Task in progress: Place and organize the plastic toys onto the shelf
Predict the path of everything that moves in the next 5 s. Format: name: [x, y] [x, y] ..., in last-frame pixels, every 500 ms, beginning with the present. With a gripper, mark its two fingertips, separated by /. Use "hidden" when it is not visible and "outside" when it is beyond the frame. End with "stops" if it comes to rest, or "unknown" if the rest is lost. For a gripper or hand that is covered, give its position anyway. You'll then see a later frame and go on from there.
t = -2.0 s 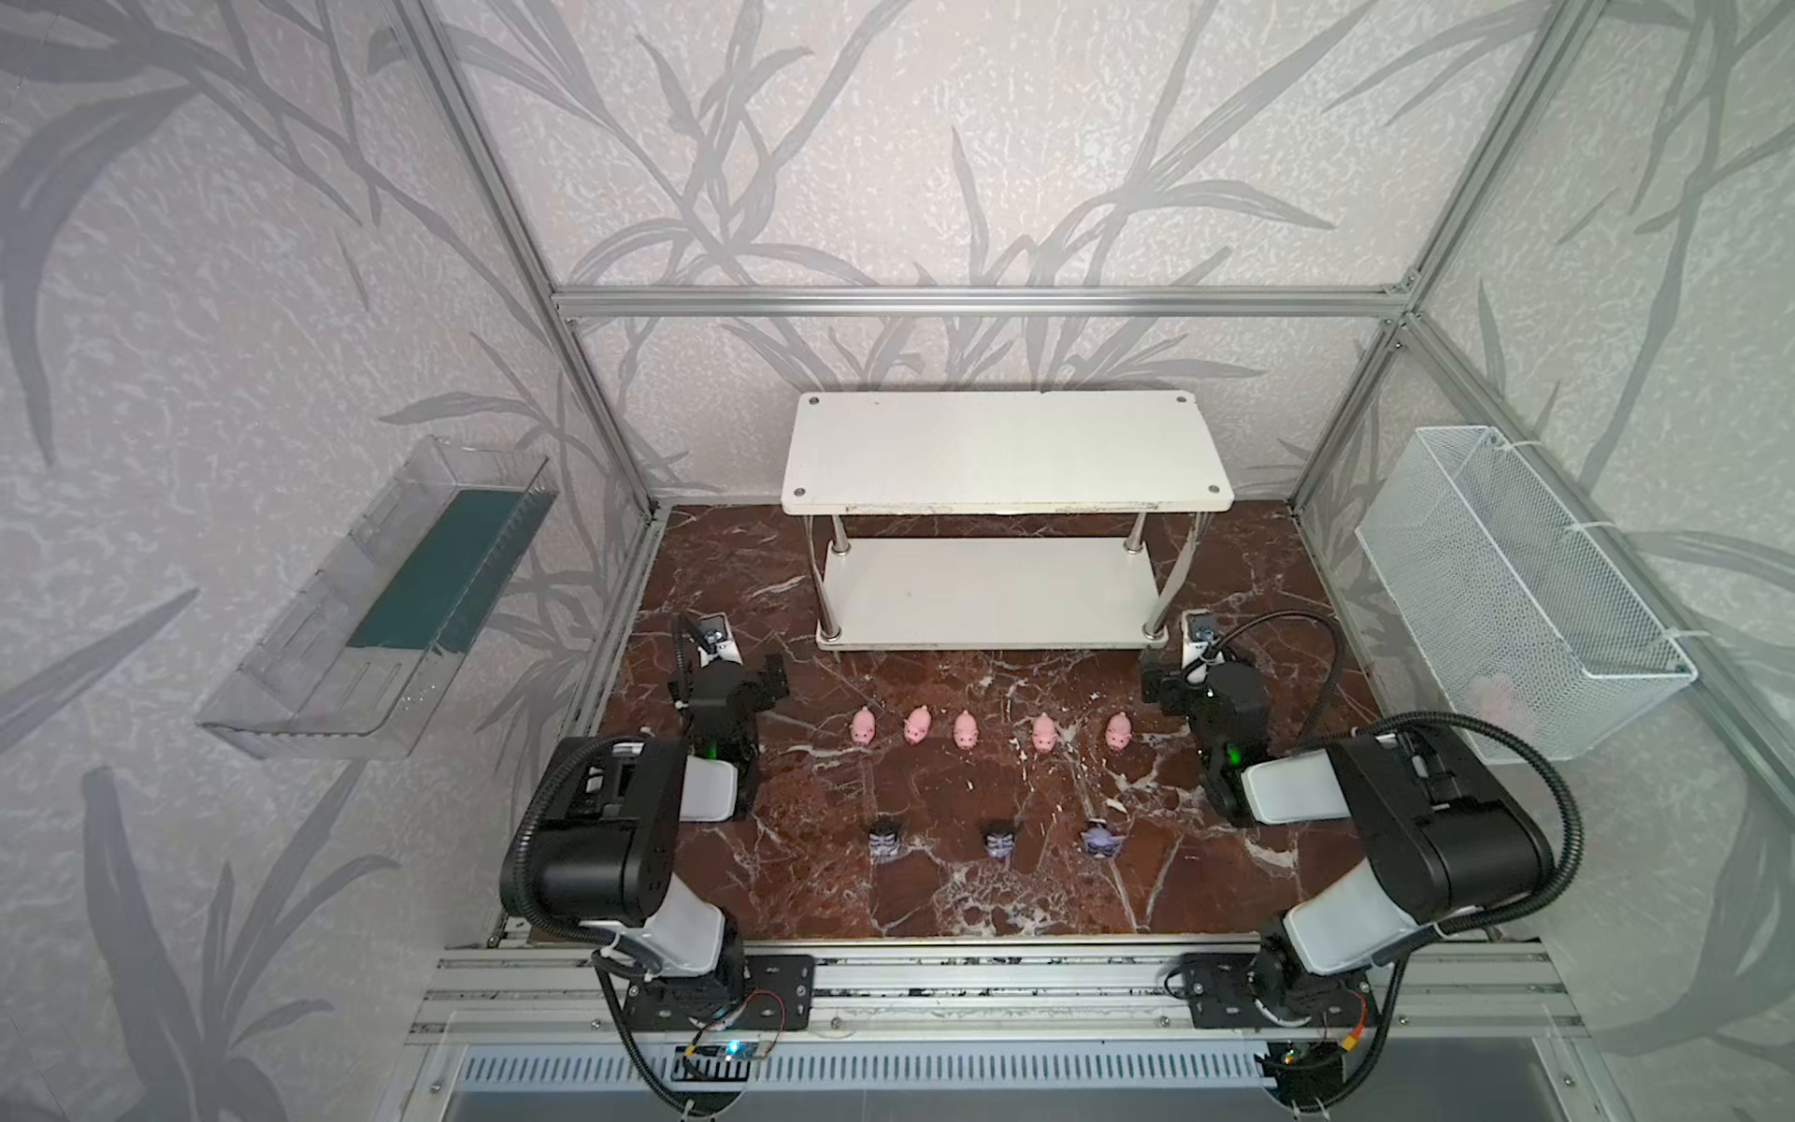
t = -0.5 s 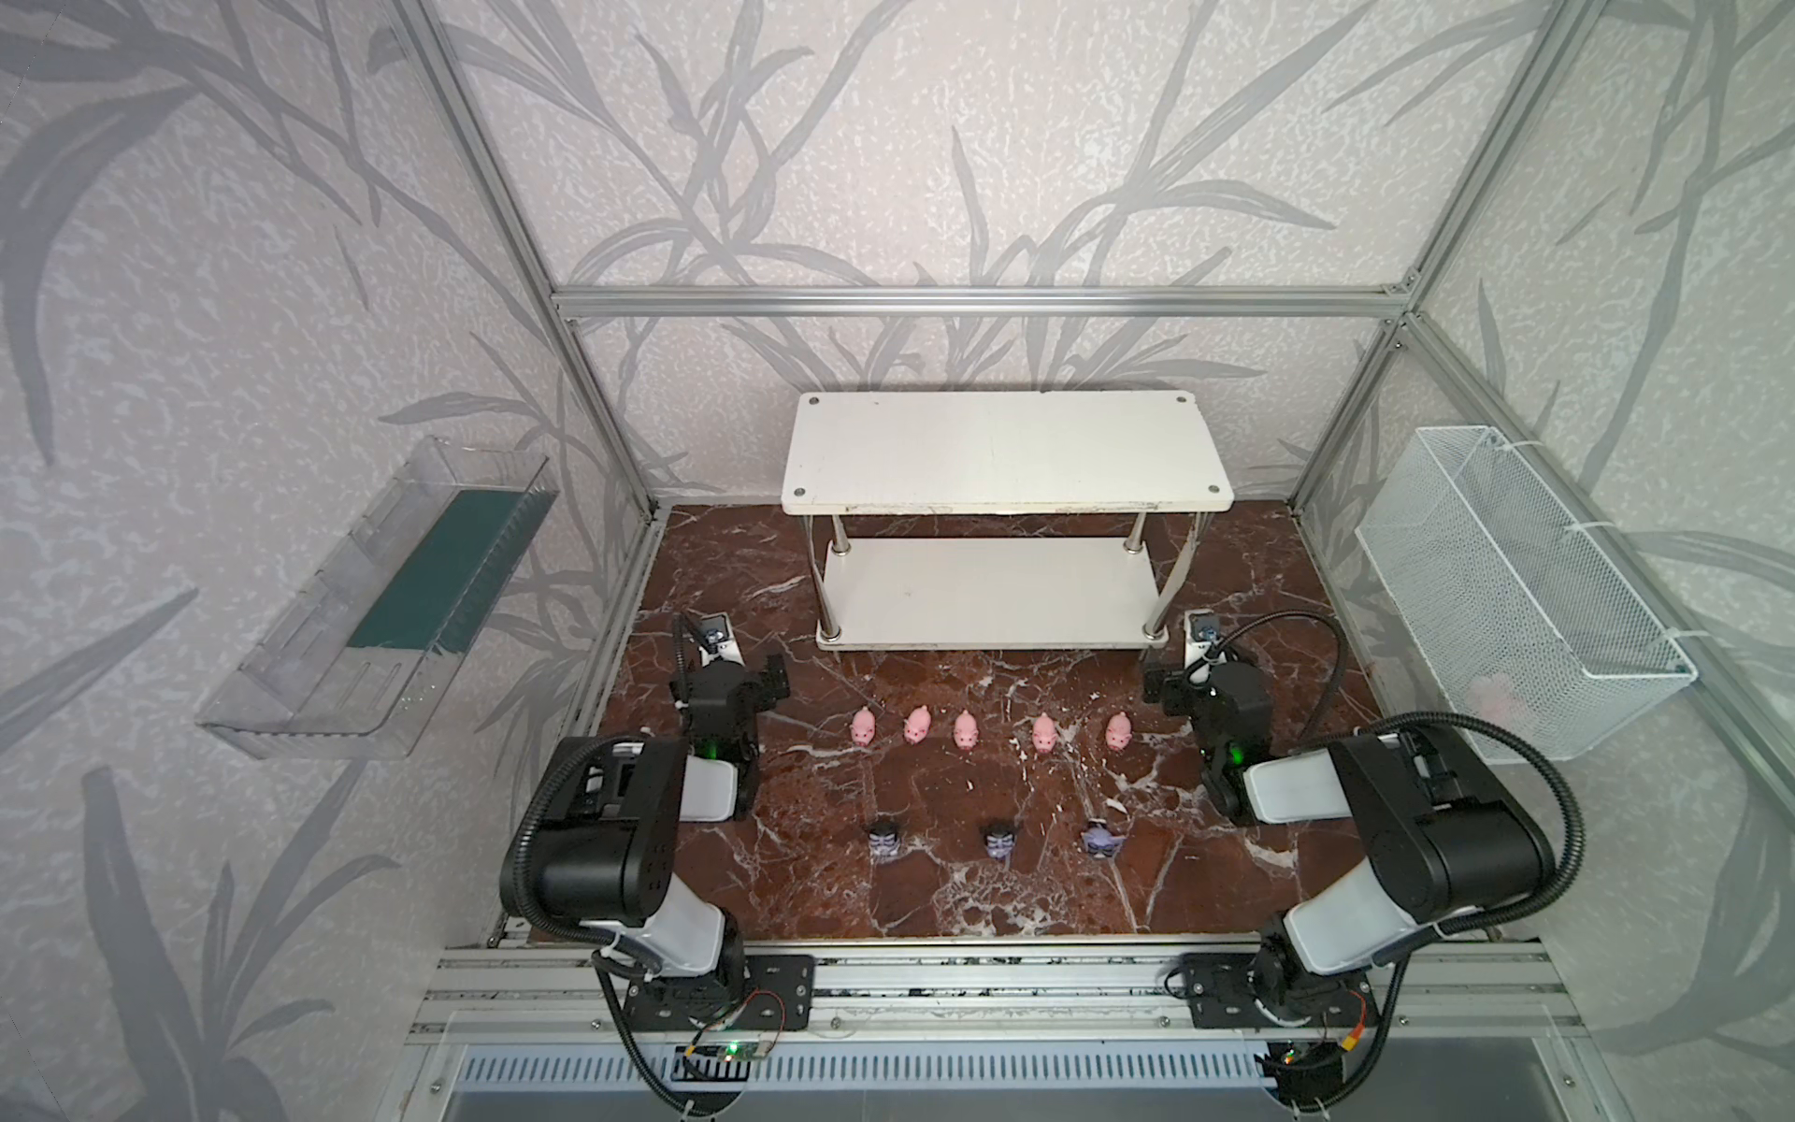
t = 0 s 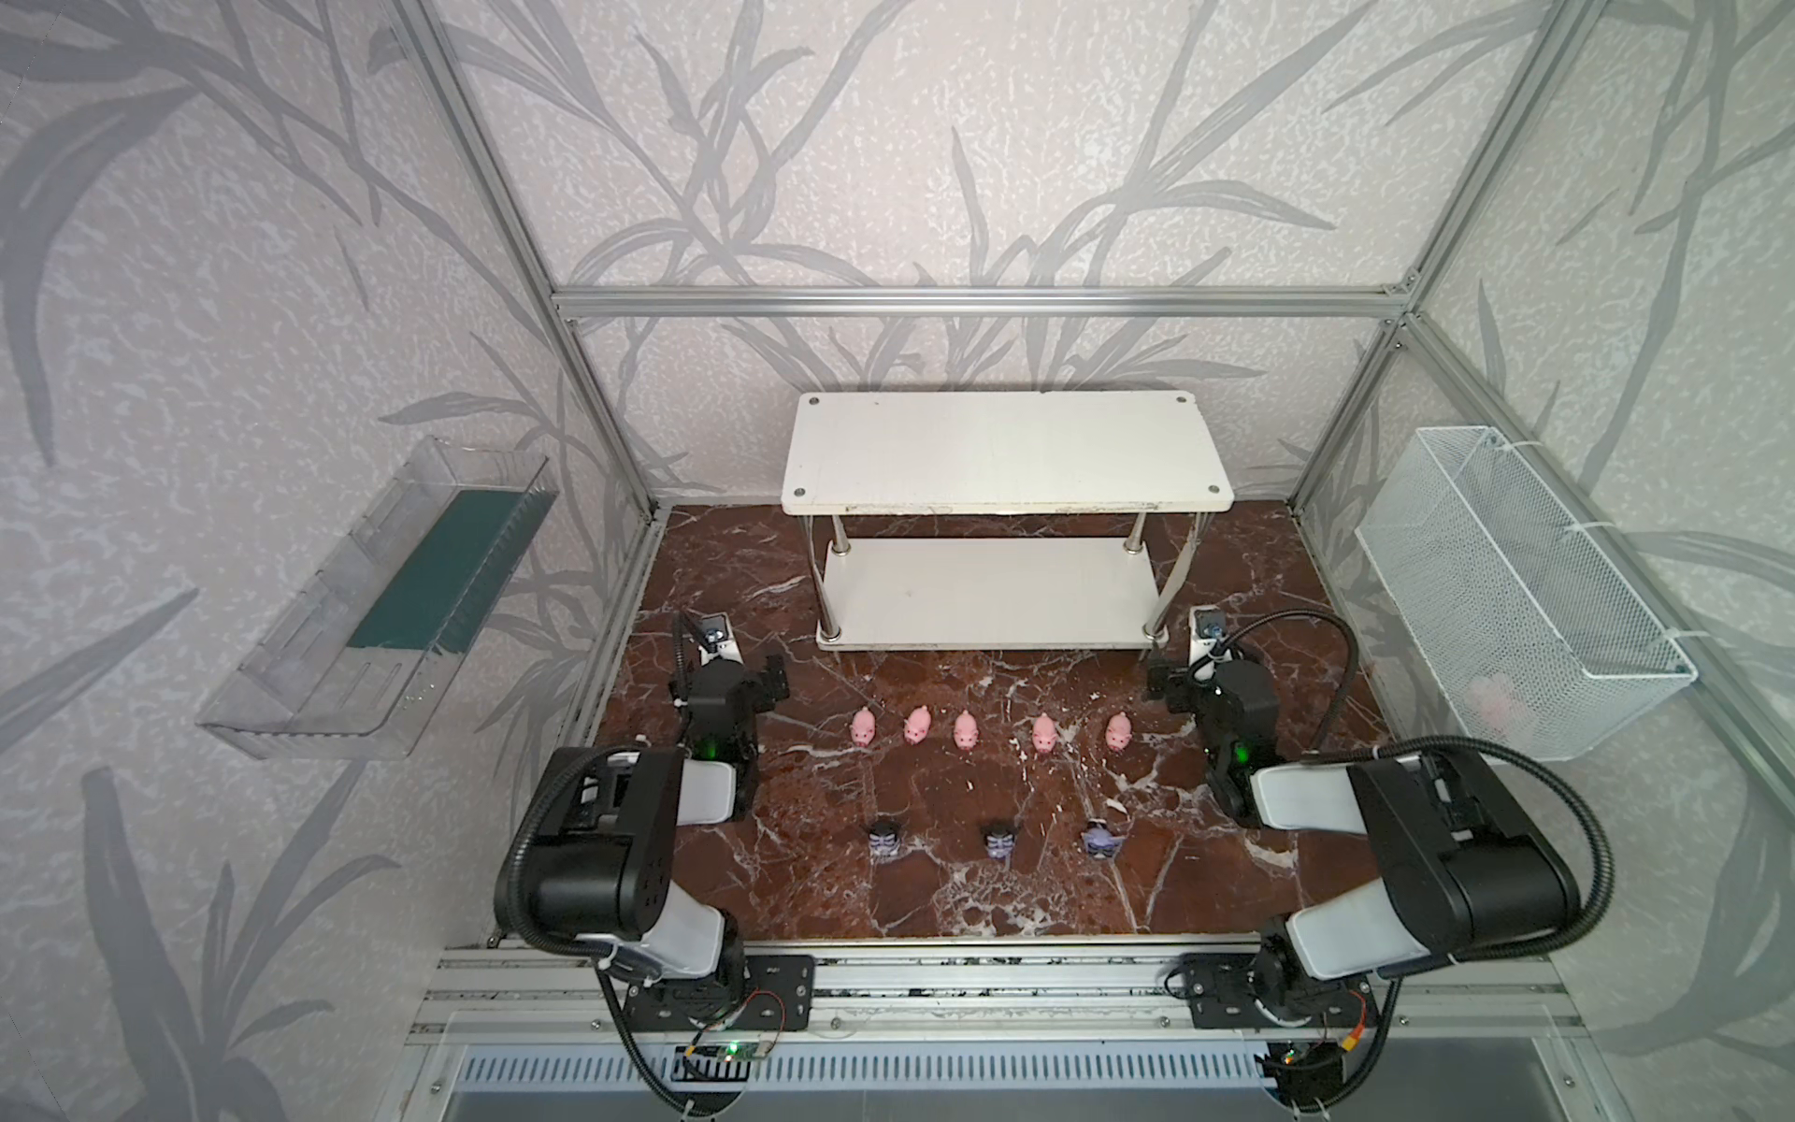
robot's left gripper: [696, 660]/[766, 647] [686, 616]/[761, 598] [679, 666]/[749, 633] [686, 671]/[754, 638] [687, 668]/[754, 635] [692, 666]/[759, 635] stops
robot's right gripper: [1157, 644]/[1228, 638] [1176, 635]/[1252, 636] [1188, 676]/[1268, 684] [1109, 748]/[1179, 735] [1093, 776]/[1156, 765] [1107, 747]/[1161, 749] [1095, 732]/[1144, 733] [1099, 729]/[1148, 729] [1076, 814]/[1132, 799] [1075, 853]/[1133, 836] [1079, 850]/[1126, 838]

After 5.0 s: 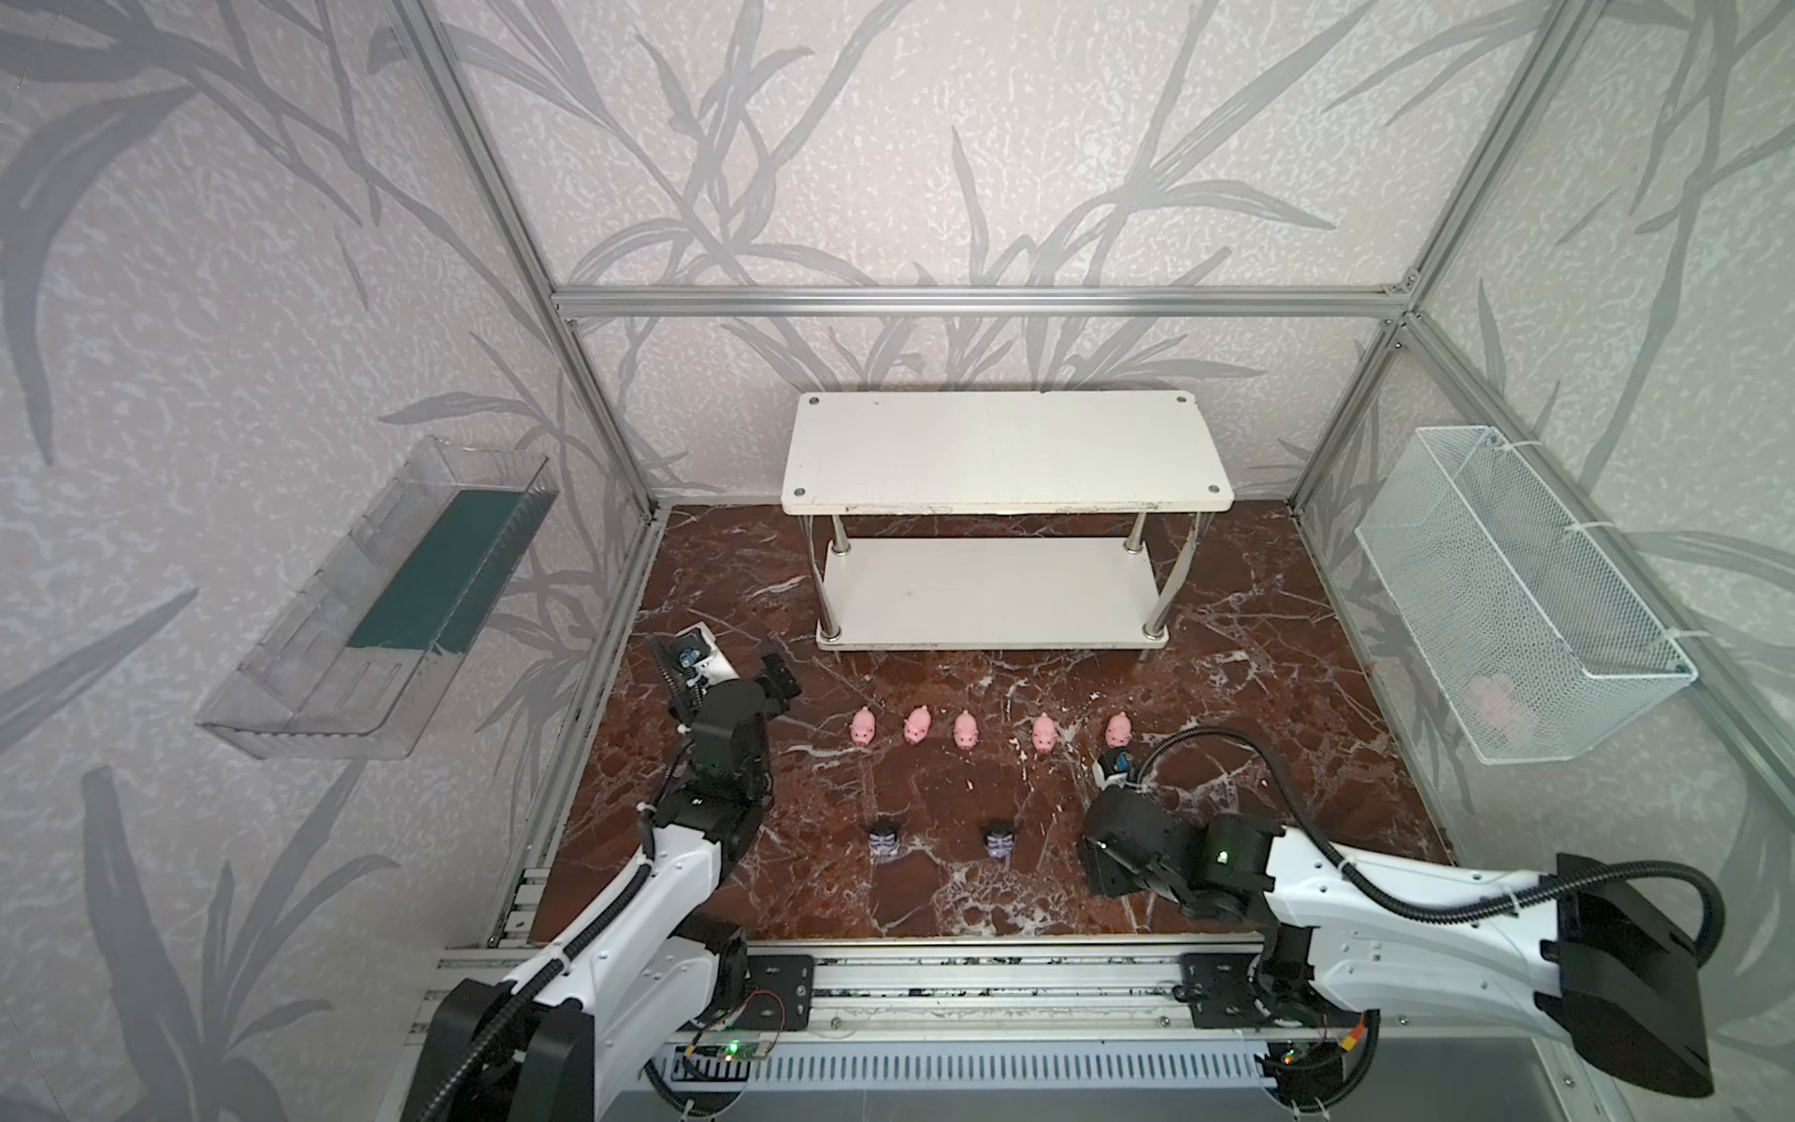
robot's right gripper: [1079, 850]/[1126, 838] [1080, 843]/[1116, 834] [1083, 843]/[1111, 837] [1075, 795]/[1102, 787] [1061, 673]/[1086, 666] [1067, 623]/[1090, 614] [1070, 619]/[1093, 610] [1083, 613]/[1107, 605] stops

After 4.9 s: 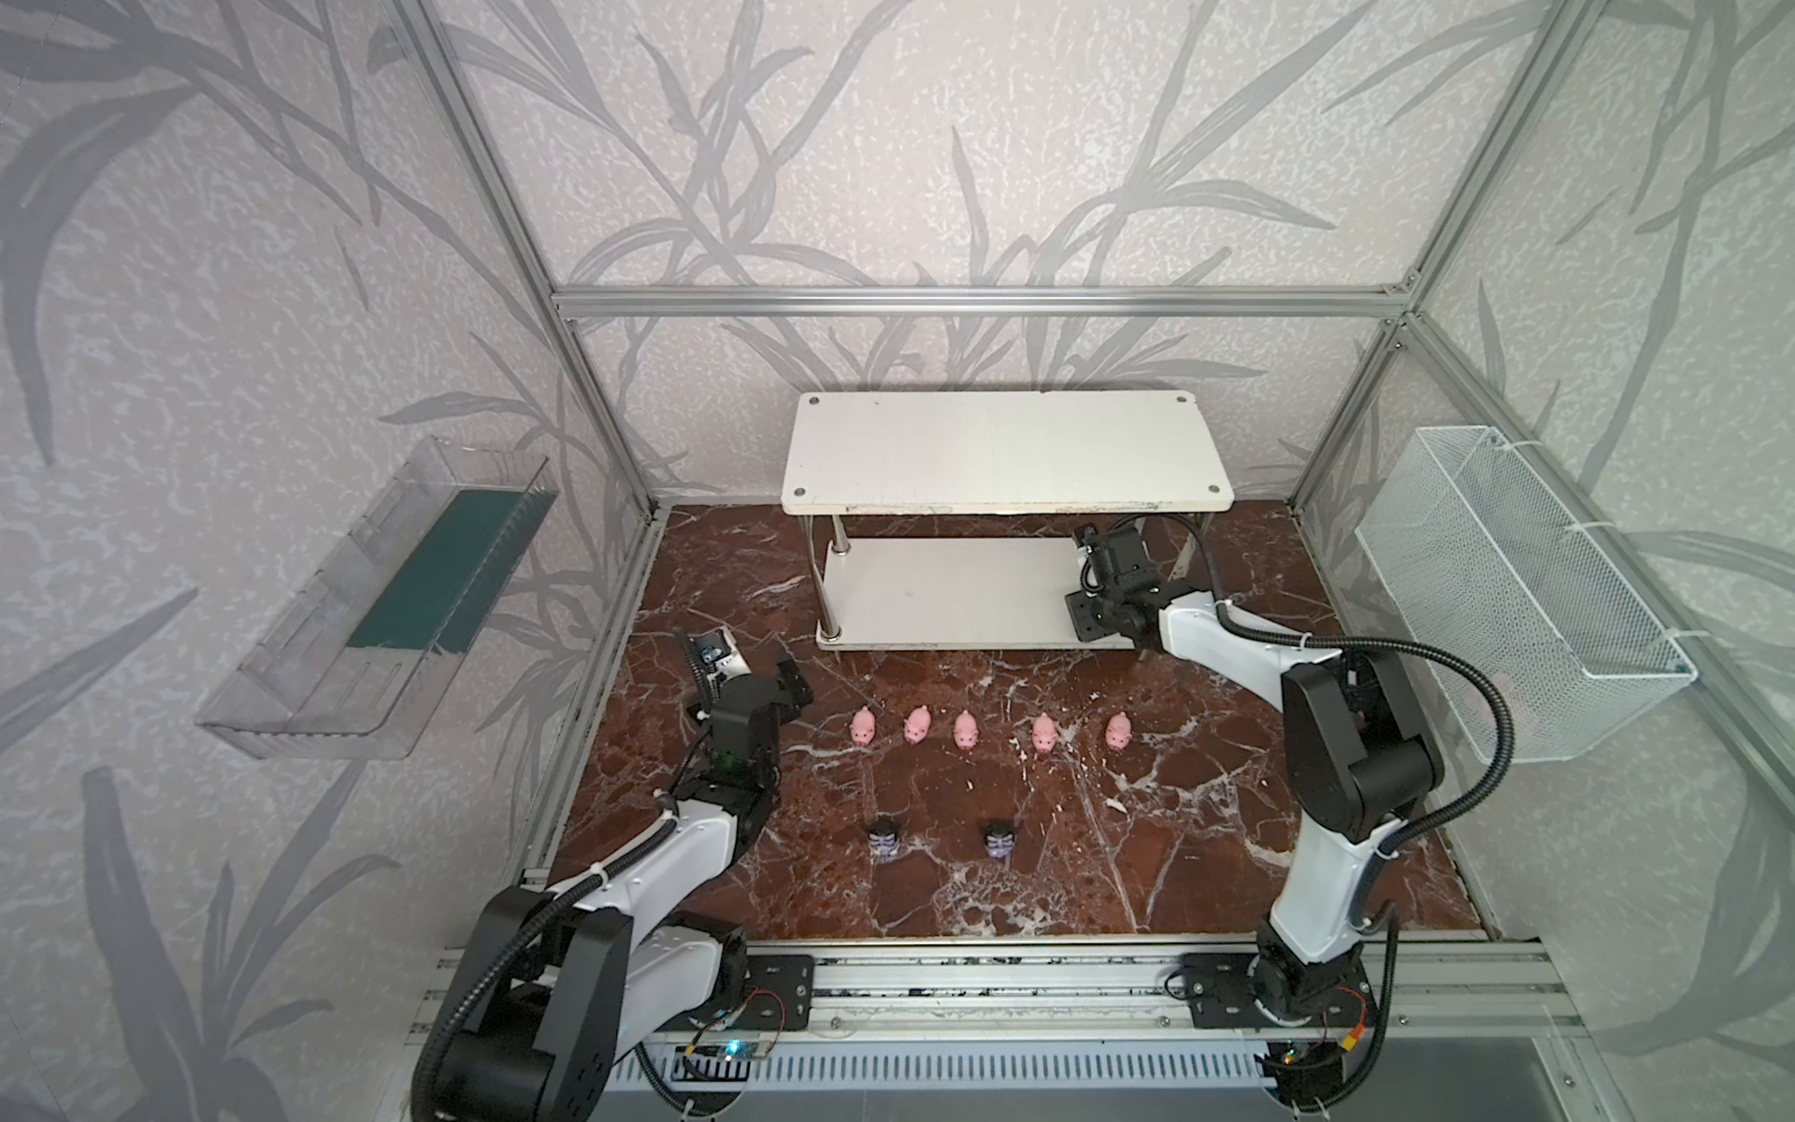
robot's right gripper: [1077, 609]/[1113, 597] [1082, 605]/[1119, 593] [1091, 604]/[1128, 592] [1076, 594]/[1116, 582] [1049, 618]/[1088, 601] [1016, 783]/[1051, 749] [998, 851]/[1032, 809] [986, 863]/[1021, 821] [980, 866]/[1011, 828] stops

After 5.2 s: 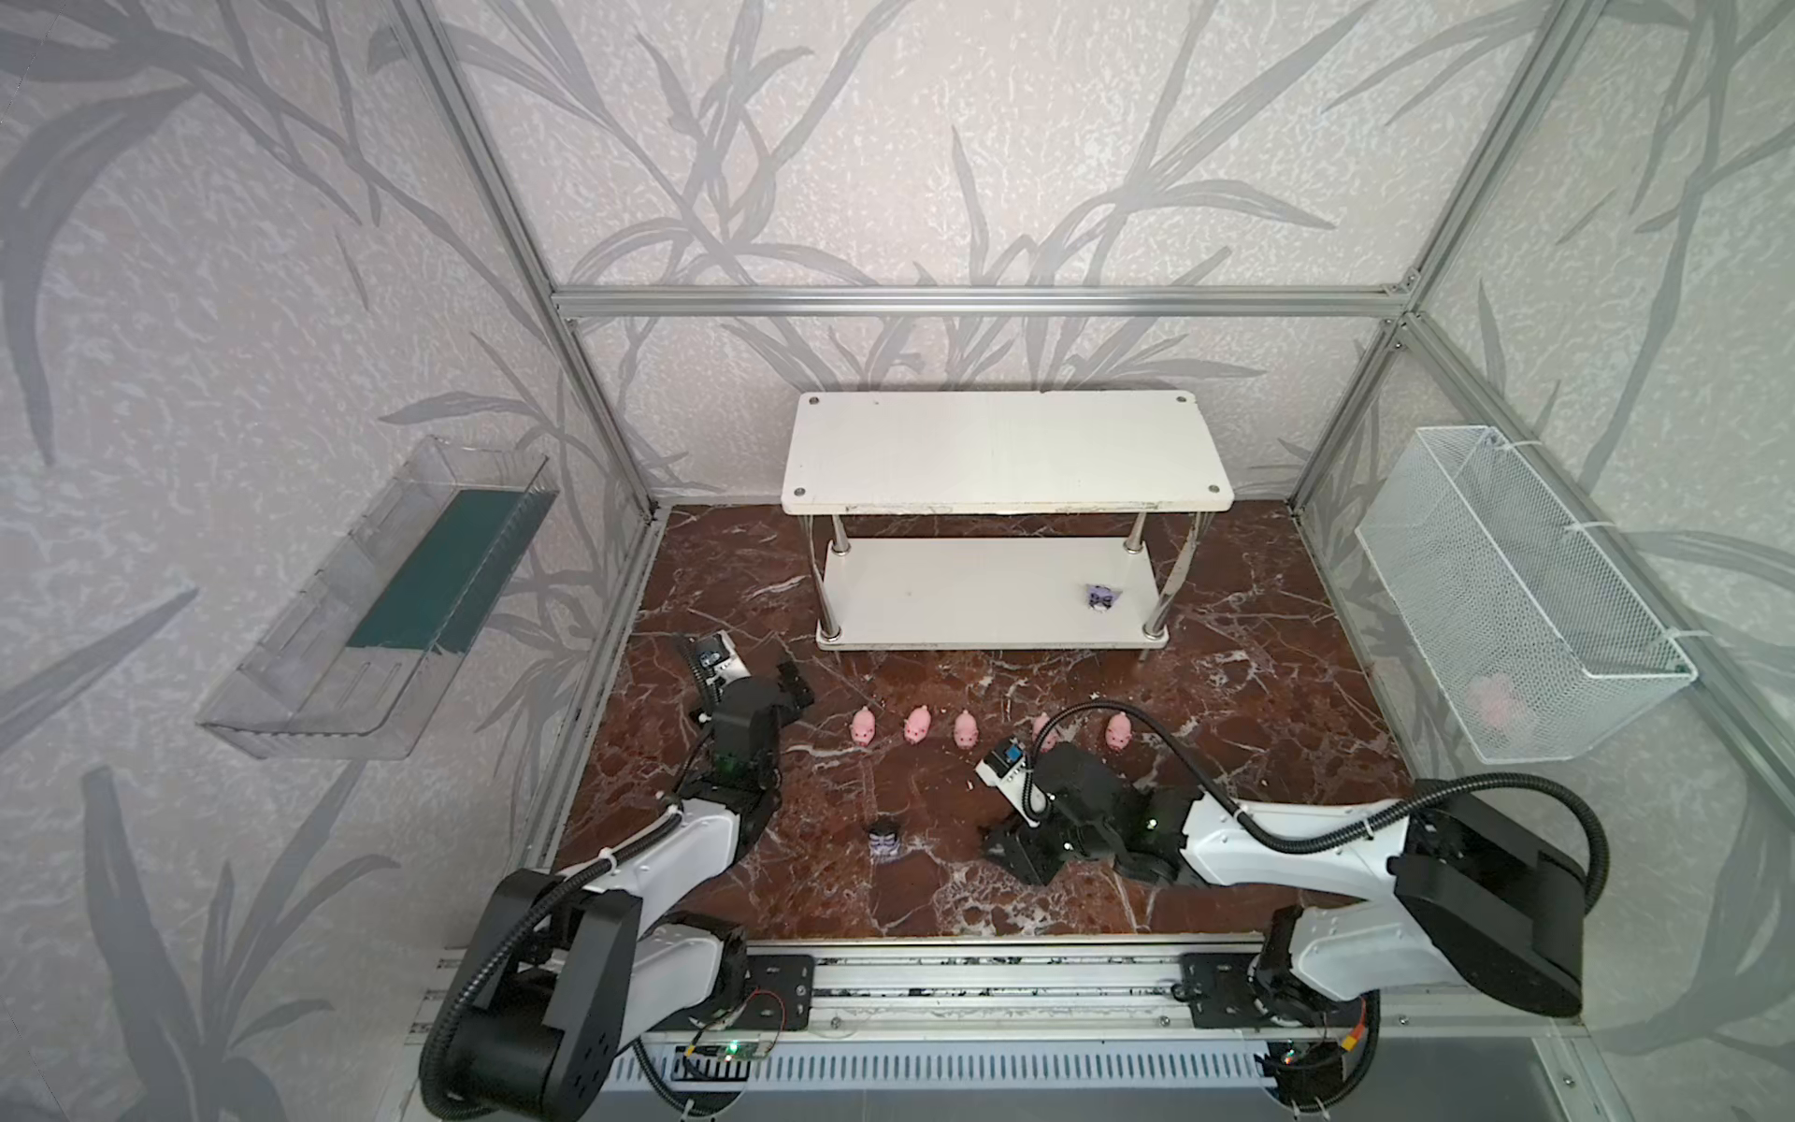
black-eared purple figurine: [999, 839] [998, 775] [1002, 687] [1007, 644] [1006, 621] [1005, 605] stops
robot's right gripper: [981, 853]/[999, 830] [980, 838]/[999, 815] [989, 689]/[1009, 670] [995, 651]/[1015, 637] [995, 628]/[1015, 616] [989, 598]/[1008, 586] [994, 601]/[1012, 589] [997, 601]/[1014, 590] [996, 602]/[1014, 591] [997, 601]/[1020, 587] [998, 600]/[1027, 582]

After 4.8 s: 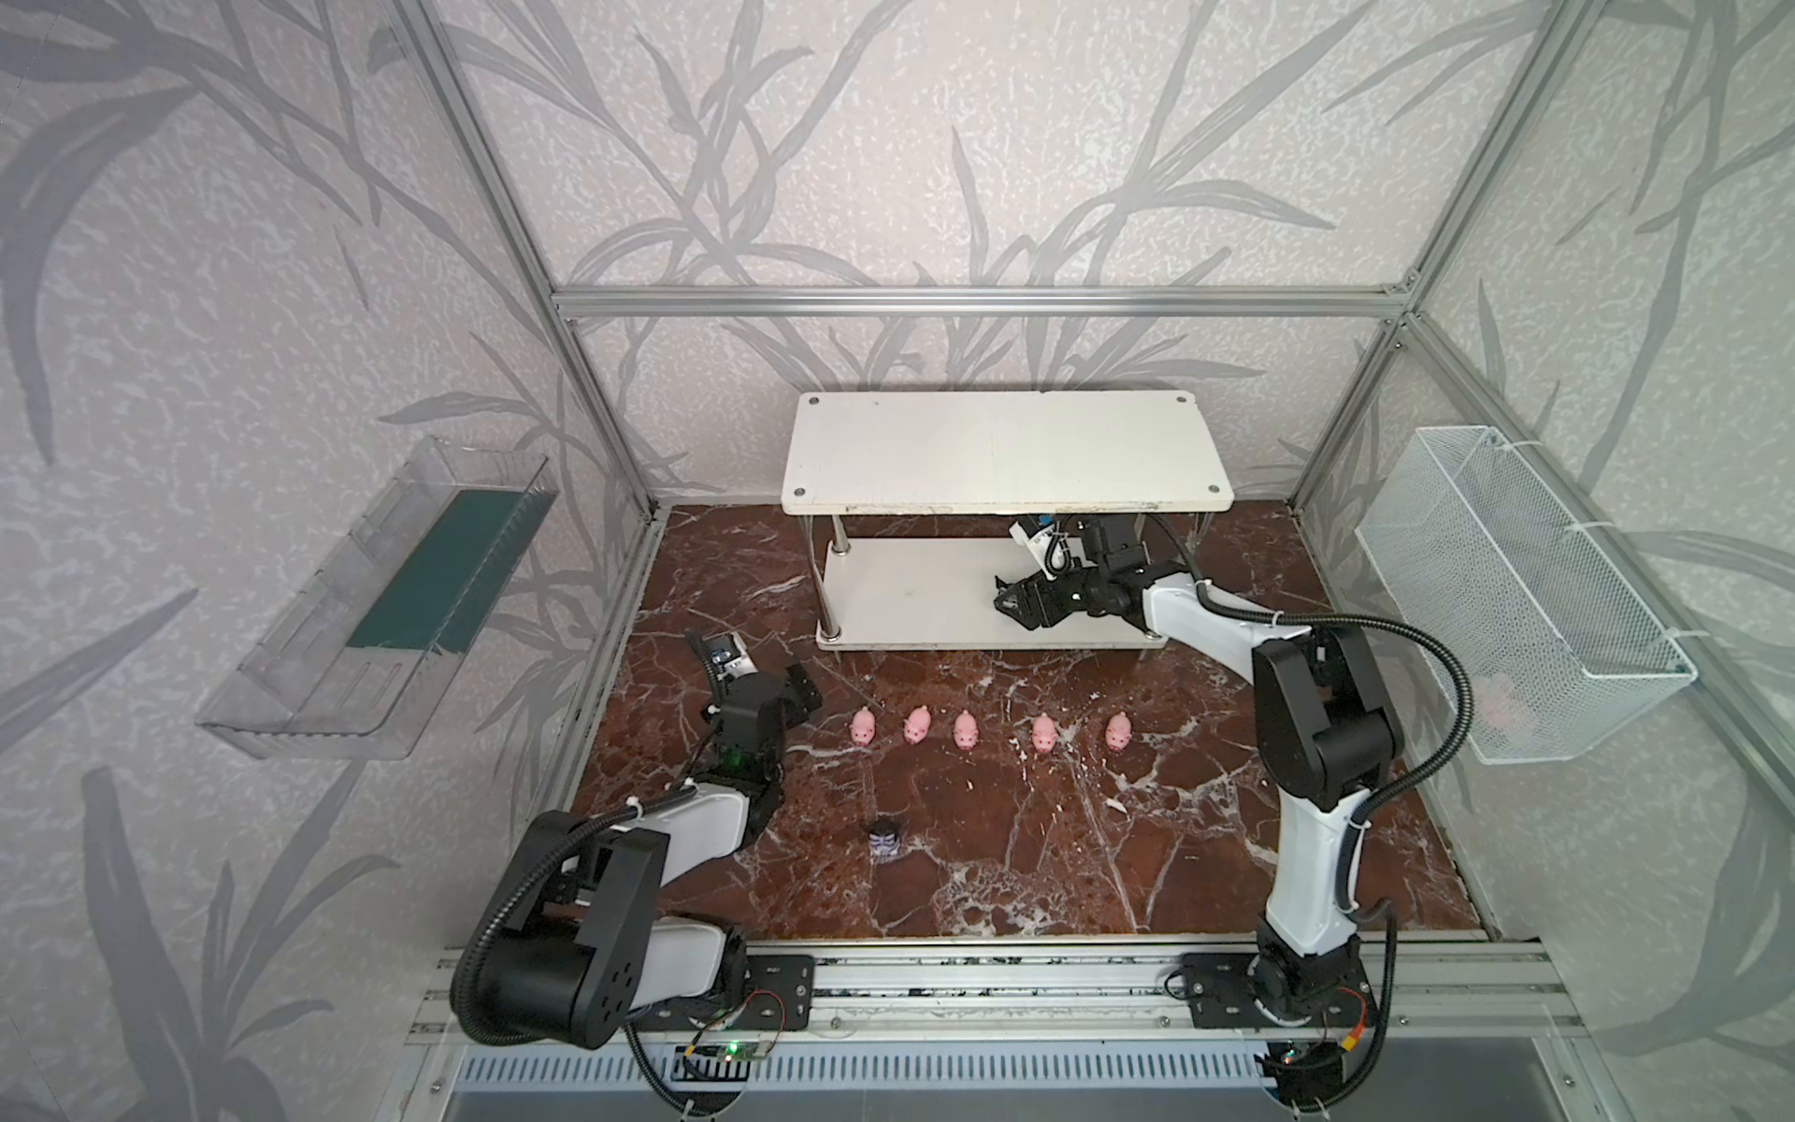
robot's left gripper: [734, 687]/[794, 661] [733, 687]/[793, 661] [732, 683]/[792, 656] [738, 681]/[796, 657] [802, 759]/[869, 752] [833, 831]/[905, 843] [831, 843]/[904, 846] [841, 843]/[908, 845] [848, 844]/[907, 849] [857, 837]/[906, 842] [865, 833]/[905, 837]
robot's right gripper: [996, 602]/[1022, 586] [1001, 598]/[1031, 579] [1011, 597]/[1042, 577] [1026, 631]/[1058, 610] [1040, 667]/[1075, 640] [1045, 681]/[1079, 656] [1043, 684]/[1077, 660] stops

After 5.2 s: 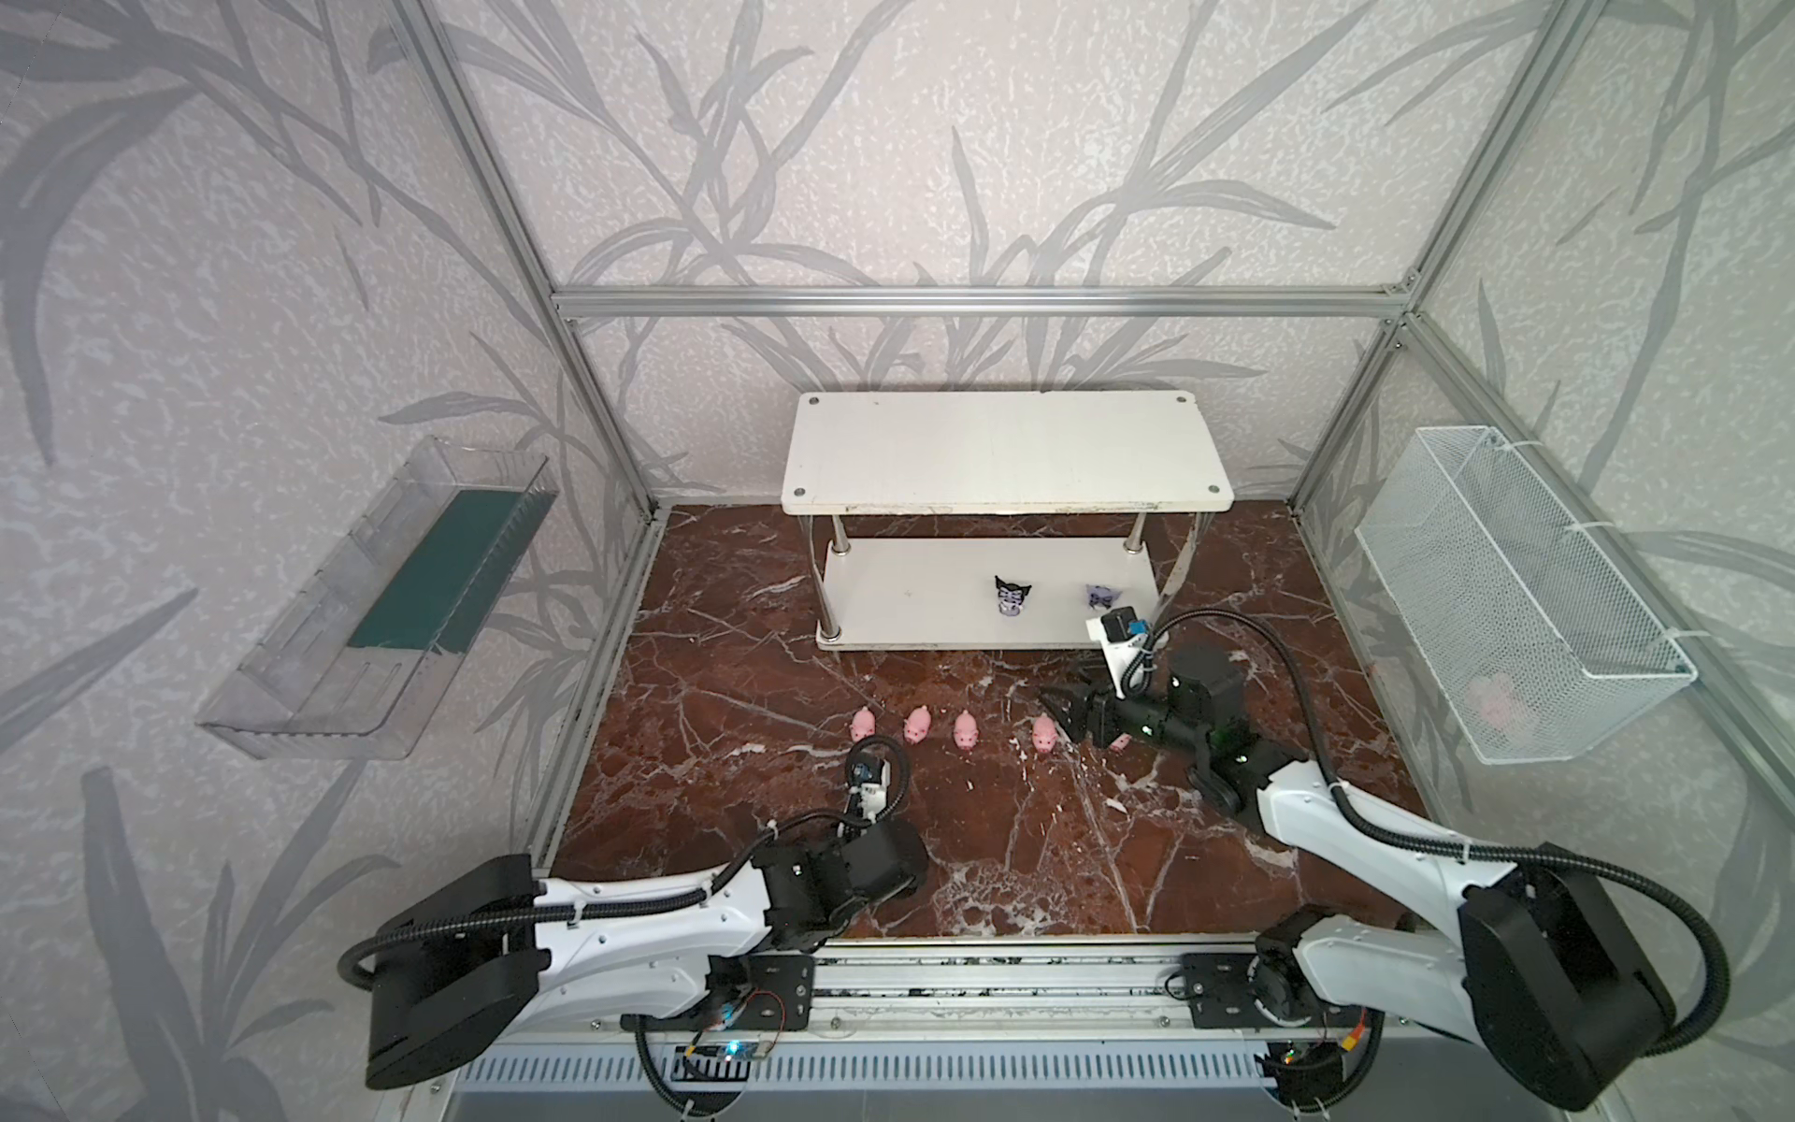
robot's left gripper: [872, 830]/[907, 834] [879, 829]/[905, 833] [880, 821]/[905, 824] [900, 710]/[925, 714] [916, 640]/[939, 644] [915, 626]/[938, 630] [904, 613]/[925, 616] [902, 597]/[924, 600] stops

